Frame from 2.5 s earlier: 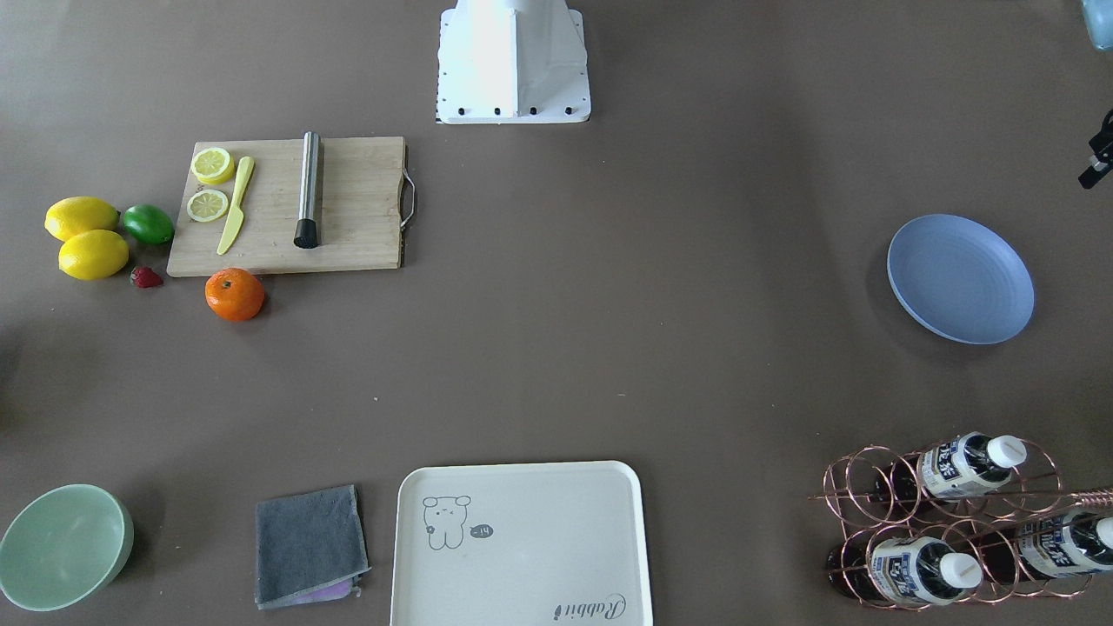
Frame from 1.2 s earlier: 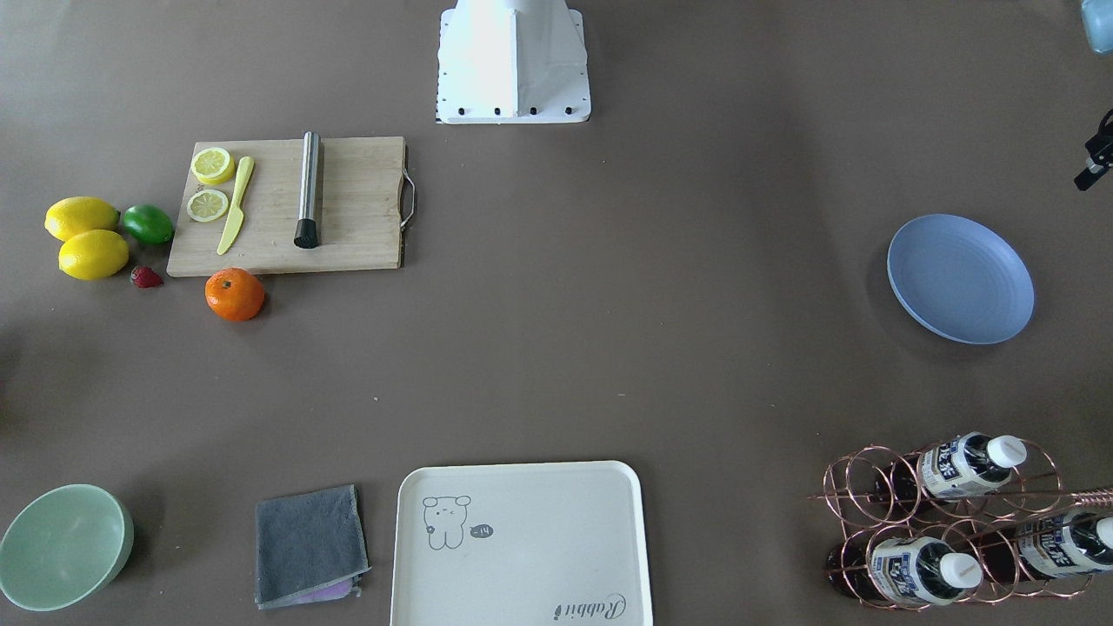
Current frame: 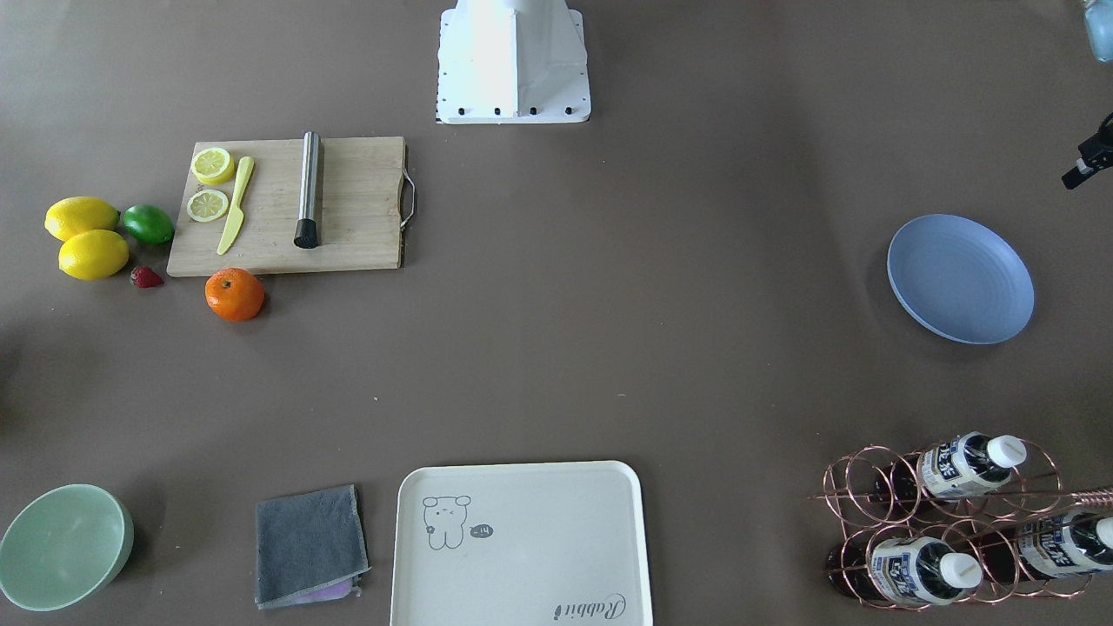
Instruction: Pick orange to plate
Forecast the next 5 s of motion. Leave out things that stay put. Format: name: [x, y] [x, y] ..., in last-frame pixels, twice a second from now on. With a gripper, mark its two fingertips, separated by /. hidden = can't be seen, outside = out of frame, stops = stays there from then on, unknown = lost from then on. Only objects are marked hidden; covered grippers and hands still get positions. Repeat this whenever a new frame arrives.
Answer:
blue plate: [960, 278] [960, 278] [960, 278] [960, 278] [960, 278] [960, 278] [960, 278] [958, 280] [955, 282] [943, 283] [880, 282]
robot's left gripper: outside/[1069, 185] outside/[1068, 184] outside/[1066, 175] outside/[1067, 170] [1081, 218]/[1030, 207] [1081, 284]/[1029, 278] [1064, 290]/[1016, 284] [1048, 290]/[1011, 285] [1040, 288]/[1010, 284] [1017, 287]/[1015, 286] [954, 274]/[953, 274]

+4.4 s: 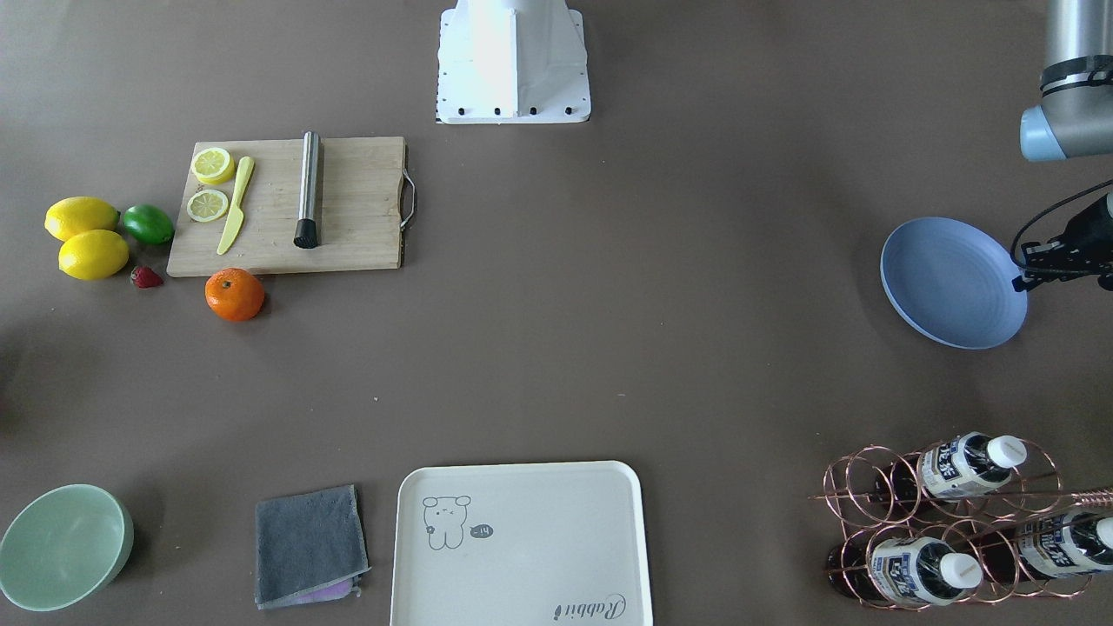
blue plate: [953, 283] [896, 283] [760, 270] [614, 256] [523, 244] stops
orange: [235, 294] [235, 294] [235, 294] [235, 294] [235, 294] [235, 294] [235, 294] [235, 294] [235, 294] [239, 292] [330, 271]
robot's left gripper: [1021, 287]/[1019, 287] [974, 278]/[972, 277] [807, 258]/[805, 259] [640, 243]/[638, 243] [589, 222]/[587, 222] [586, 220]/[584, 220] [589, 220]/[581, 221] [605, 218]/[568, 221] [610, 215]/[563, 219] [610, 217]/[563, 220] [622, 208]/[574, 211]
robot's right gripper: outside outside [69, 271]/outside [182, 272]/[116, 282] [221, 269]/[156, 281] [239, 272]/[175, 282] [253, 281]/[190, 289] [260, 286]/[198, 295] [264, 293]/[205, 301] [267, 294]/[220, 300] [326, 262]/[277, 269]

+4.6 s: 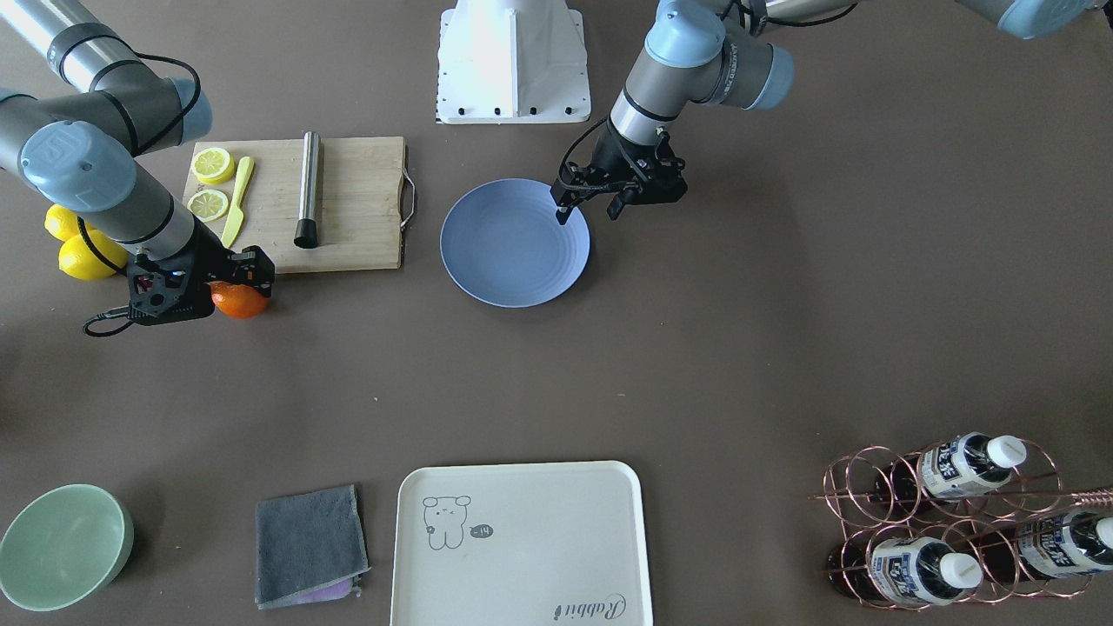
orange: [240, 292] [341, 269] [442, 246] [494, 234] [502, 234] stops
robot's left gripper: [610, 217]/[563, 220] [627, 207]/[580, 210] [695, 219]/[648, 222] [712, 224]/[664, 228] [713, 225]/[665, 228] [708, 225]/[660, 227] [709, 225]/[659, 227] [789, 228]/[736, 227] [961, 226]/[903, 216] [1103, 220]/[1044, 204] outside/[1057, 206]
robot's right gripper: [269, 292]/[221, 299] [340, 258]/[291, 265] [476, 236]/[429, 238] [525, 236]/[480, 237] [530, 236]/[487, 237] [540, 233]/[484, 234] [500, 235]/[442, 235] [309, 267]/[244, 275] [56, 260]/outside outside outside

